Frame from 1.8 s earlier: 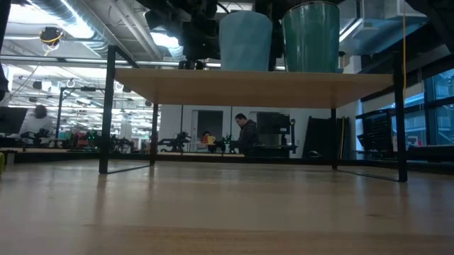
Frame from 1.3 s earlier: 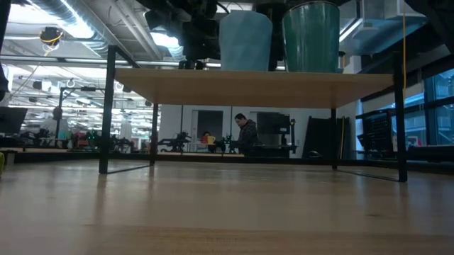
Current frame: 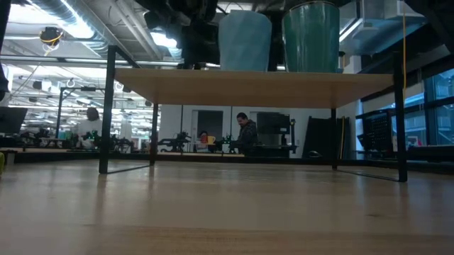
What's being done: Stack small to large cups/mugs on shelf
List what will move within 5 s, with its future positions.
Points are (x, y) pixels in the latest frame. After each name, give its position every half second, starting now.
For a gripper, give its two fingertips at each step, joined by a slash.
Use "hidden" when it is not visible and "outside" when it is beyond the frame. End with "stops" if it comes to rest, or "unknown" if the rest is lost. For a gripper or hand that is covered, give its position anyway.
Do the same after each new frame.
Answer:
robot's left gripper: (218, 63)/(220, 59) (204, 21)/(205, 18) outside outside outside outside outside (148, 32)/(146, 32) (144, 40)/(141, 40) (141, 40)/(138, 41) (132, 39)/(129, 39)
robot's right gripper: (245, 66)/(245, 66) (250, 43)/(249, 45) outside outside outside outside outside outside outside (229, 11)/(229, 11) (231, 23)/(231, 23)

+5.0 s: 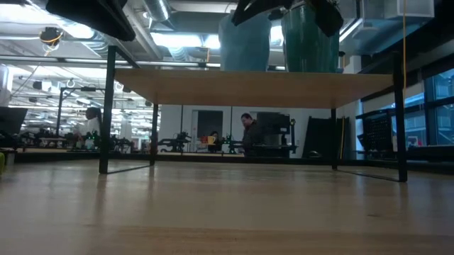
robot's left gripper: (132, 39)/(129, 39) (132, 39)/(129, 39) (127, 35)/(123, 35) (120, 31)/(115, 31) (120, 31)/(115, 31) (120, 31)/(115, 31) (120, 31)/(115, 31) (120, 31)/(115, 31) (114, 23)/(109, 22) (108, 17)/(100, 13) (125, 25)/(118, 21)
robot's right gripper: (231, 23)/(231, 23) (231, 25)/(231, 25) (230, 28)/(230, 28) (228, 31)/(229, 31) (228, 34)/(228, 34) (228, 35)/(228, 35) (228, 39)/(228, 39) (230, 25)/(232, 27) outside outside outside

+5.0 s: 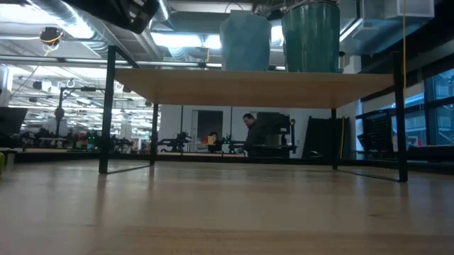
clear glass mug: hidden hidden hidden hidden hidden hidden hidden (410, 135) (305, 114) (231, 120) (211, 132)
robot's left gripper: (125, 25)/(118, 21) (123, 27)/(116, 23) (123, 26)/(117, 22) (128, 31)/(123, 26) (135, 35)/(131, 30) (137, 36)/(134, 32) (141, 38)/(138, 34) (146, 41)/(144, 37) stops
robot's right gripper: outside outside outside outside outside outside outside outside (294, 87)/(295, 90) (227, 99)/(228, 101) (166, 21)/(187, 58)

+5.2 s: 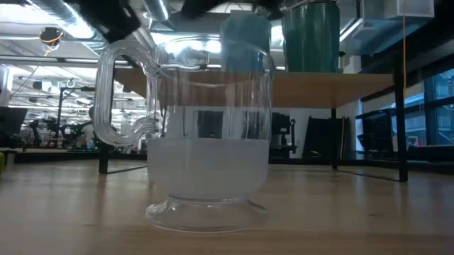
clear glass mug: (199, 132) (199, 132) (199, 132) (199, 132) (199, 132) (206, 133) (221, 136) (232, 138) (246, 139) (253, 140) (252, 140)
robot's left gripper: (129, 30)/(126, 25) outside outside outside (88, 104)/(88, 103) (124, 140)/(125, 140) (148, 167)/(148, 166) (160, 161)/(160, 160) (179, 144)/(179, 143) (203, 105)/(204, 104) (183, 69)/(184, 67)
robot's right gripper: outside/(181, 20) (276, 24)/(284, 33) (317, 47)/(328, 51) (388, 101)/(389, 101) (370, 112)/(370, 112) (356, 111)/(356, 111) (328, 100)/(328, 100) (312, 86)/(312, 86) (239, 20)/(240, 21) outside (331, 44)/(334, 45)

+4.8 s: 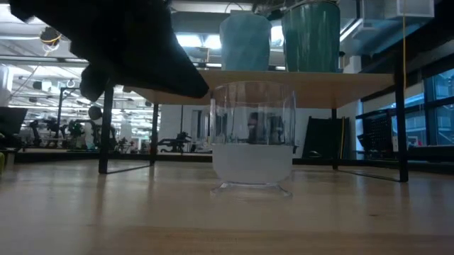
clear glass mug: (252, 140) (252, 140) (252, 140) (252, 140) (239, 139) (188, 134) (128, 131) (130, 131) (139, 133) (156, 134) (173, 136)
robot's left gripper: (201, 92)/(202, 91) (128, 47)/(129, 40) outside outside outside outside outside outside (56, 102)/(56, 102) (136, 110)/(136, 110) (159, 116)/(159, 116)
robot's right gripper: outside (297, 37)/(309, 45) (273, 58)/(310, 70) (268, 83)/(302, 92) (259, 111)/(289, 118) (213, 86)/(223, 91) (185, 73)/(211, 88) (173, 13)/(174, 14) outside outside outside

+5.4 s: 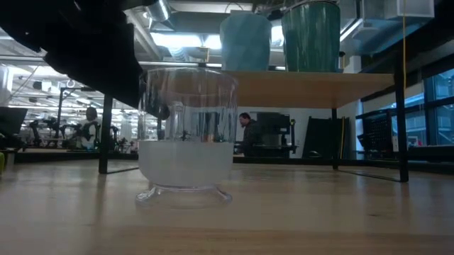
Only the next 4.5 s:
robot's left gripper: (166, 116)/(166, 116) (181, 116)/(181, 116) (180, 113)/(180, 113) (151, 51)/(151, 50) (96, 38)/(94, 35) (38, 17)/(32, 11) outside (14, 41)/(6, 35) (14, 43)/(6, 38) (15, 44)/(6, 39)
robot's right gripper: outside outside outside outside/(256, 7) (234, 42)/(270, 60) (221, 75)/(252, 87) (220, 59)/(250, 71) (216, 78)/(246, 89) (215, 93)/(247, 103) (220, 99)/(232, 103)

